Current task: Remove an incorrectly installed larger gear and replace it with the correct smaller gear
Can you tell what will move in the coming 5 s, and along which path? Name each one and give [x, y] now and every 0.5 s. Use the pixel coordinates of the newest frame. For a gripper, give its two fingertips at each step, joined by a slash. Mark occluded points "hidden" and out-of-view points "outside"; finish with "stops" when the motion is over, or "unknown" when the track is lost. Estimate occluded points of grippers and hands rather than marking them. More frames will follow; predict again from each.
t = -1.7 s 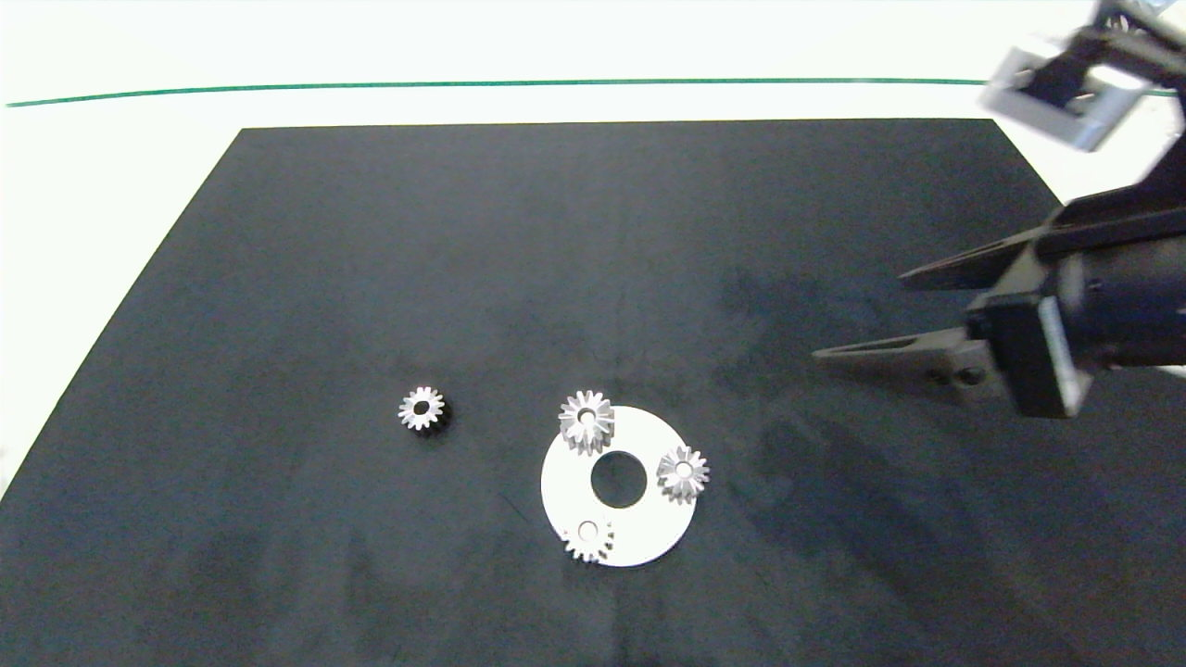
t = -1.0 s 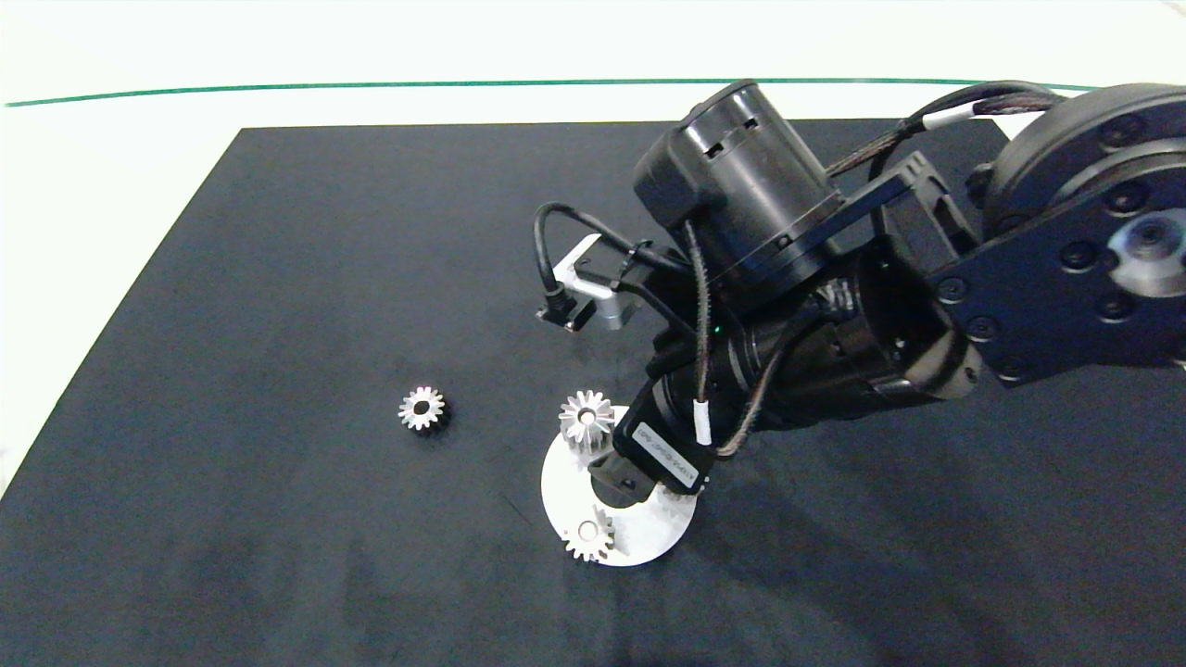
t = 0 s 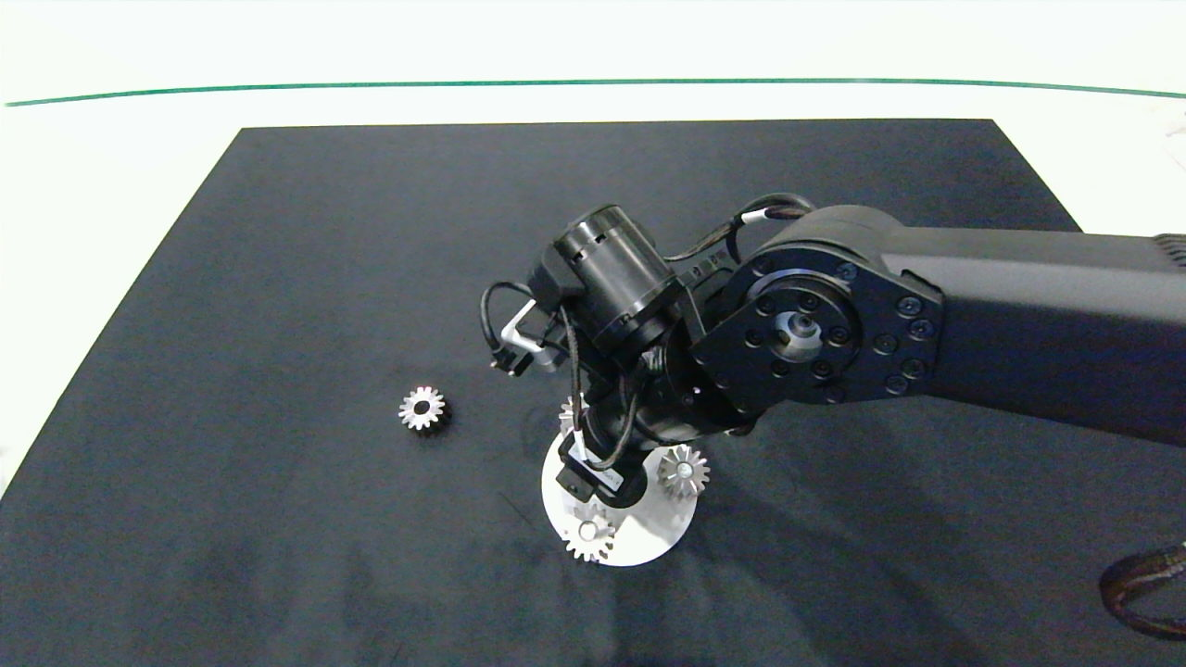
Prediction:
larger silver gear: [587, 422] [587, 422] [587, 422] [587, 422] [587, 421] [586, 419] hidden [652, 345] [710, 354] [724, 369] [738, 383]
robot's right gripper: [564, 465]/[626, 378] [567, 472]/[622, 392] [575, 467]/[620, 402] [579, 455]/[620, 406] [572, 435]/[603, 400] [572, 423]/[593, 400] [575, 390]/[598, 367] [645, 355]/[669, 334] [721, 374]/[743, 356] [732, 387]/[753, 371] [720, 406]/[762, 374]

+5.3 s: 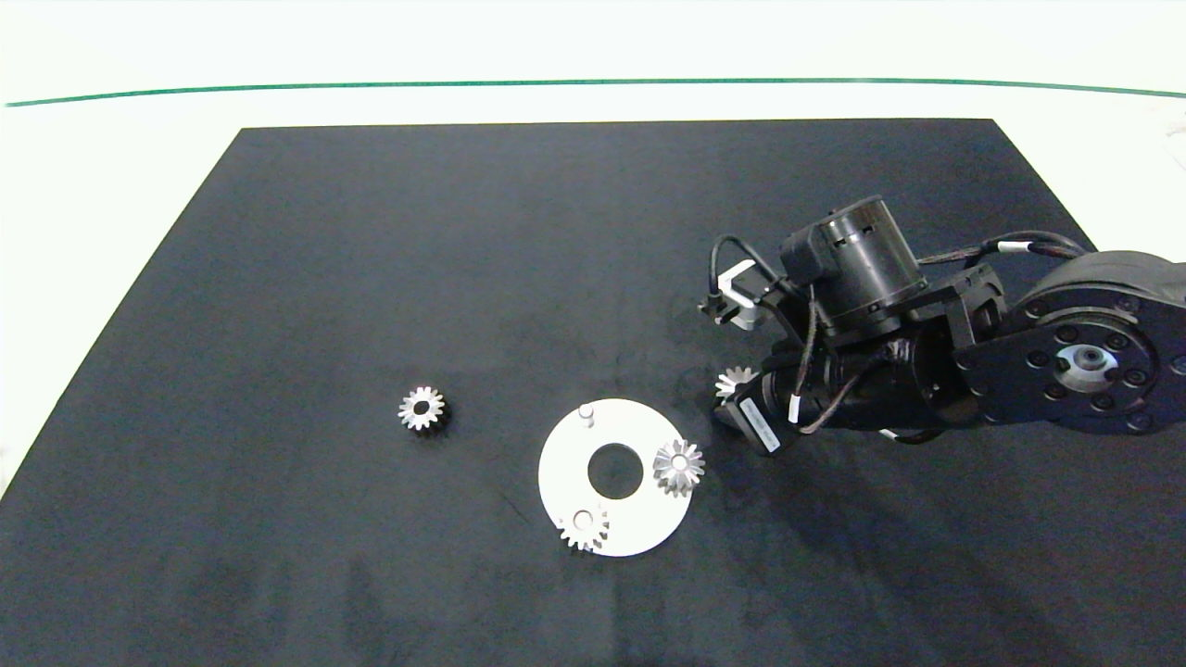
robot's left gripper: outside outside outside/[97, 294] [363, 303]/[472, 365] [421, 363]/[509, 426] [389, 370]/[471, 429] [390, 374]/[469, 430] [383, 381]/[459, 437] [381, 377]/[457, 433] [384, 384]/[457, 438] [389, 392]/[452, 435]
robot's right gripper: [704, 419]/[778, 363] [739, 386]/[823, 327] [997, 389]/[1108, 317] outside outside outside outside outside outside outside outside

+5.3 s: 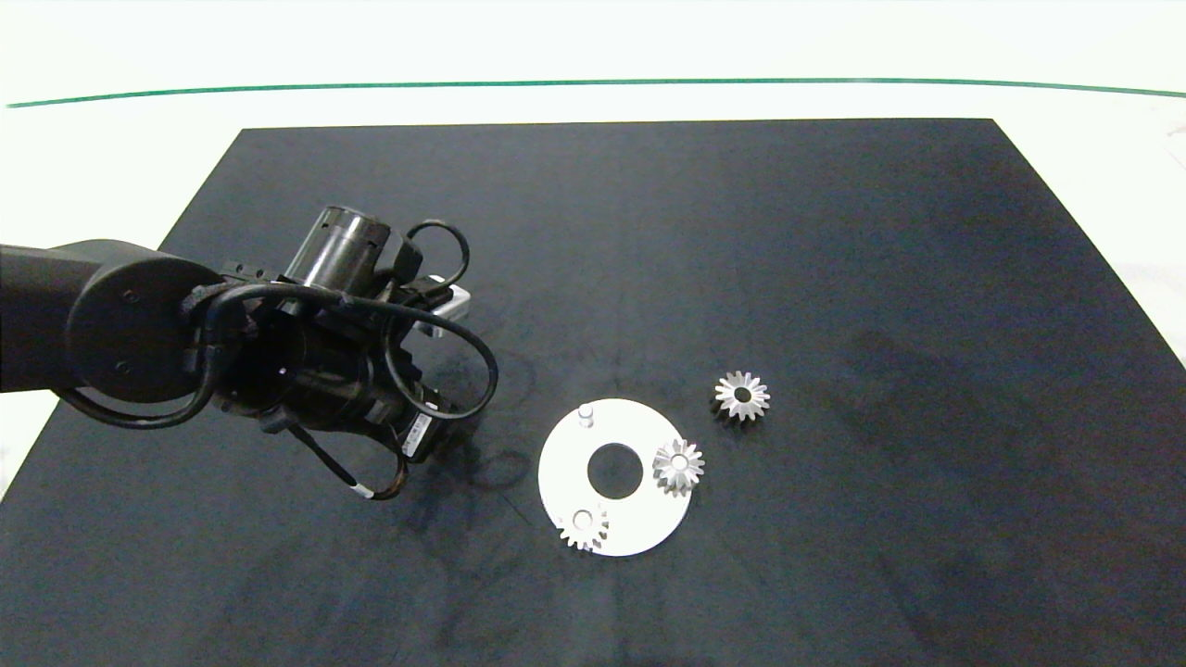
smaller silver gear: [423, 409] hidden hidden hidden hidden [524, 387] hidden hidden hidden hidden hidden
robot's left gripper: [396, 391]/[452, 430] [406, 396]/[450, 425] [412, 397]/[444, 418] [416, 402]/[437, 416] [442, 404]/[462, 422] [546, 363]/[568, 383] [575, 367]/[595, 386] [581, 380]/[600, 399] [579, 381]/[598, 400] [570, 381]/[589, 399] [570, 388]/[589, 407]

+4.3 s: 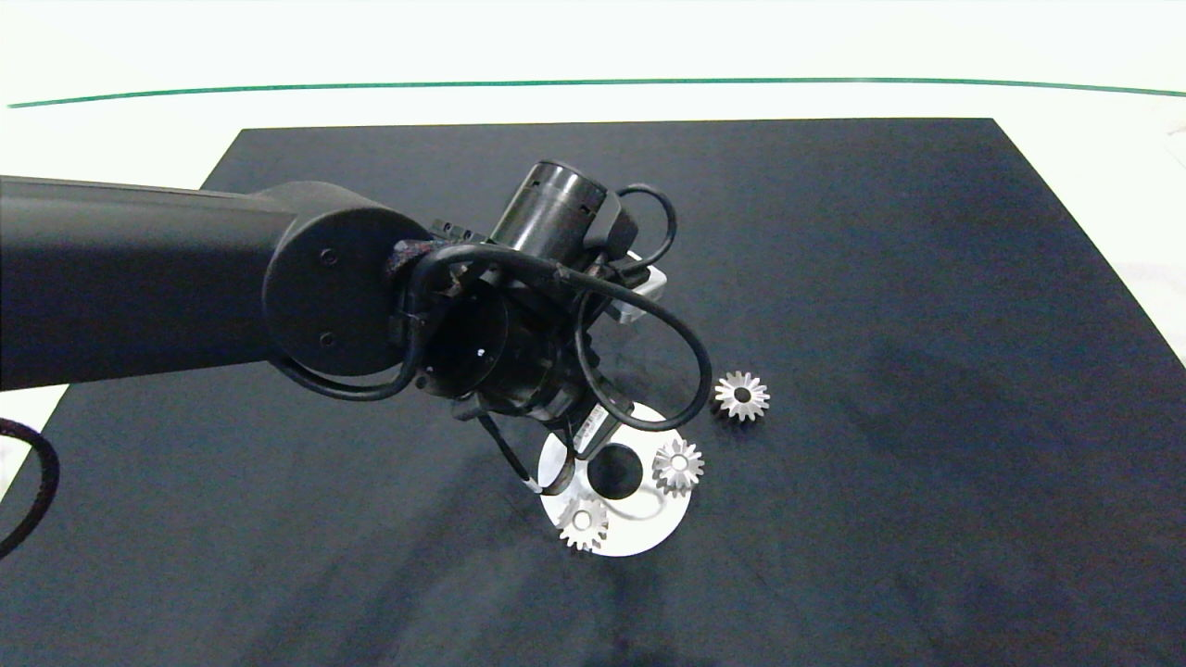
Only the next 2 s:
robot's left gripper: [578, 383]/[597, 402] [568, 383]/[587, 401] [576, 391]/[595, 410] [581, 391]/[600, 409] [555, 368]/[627, 442]

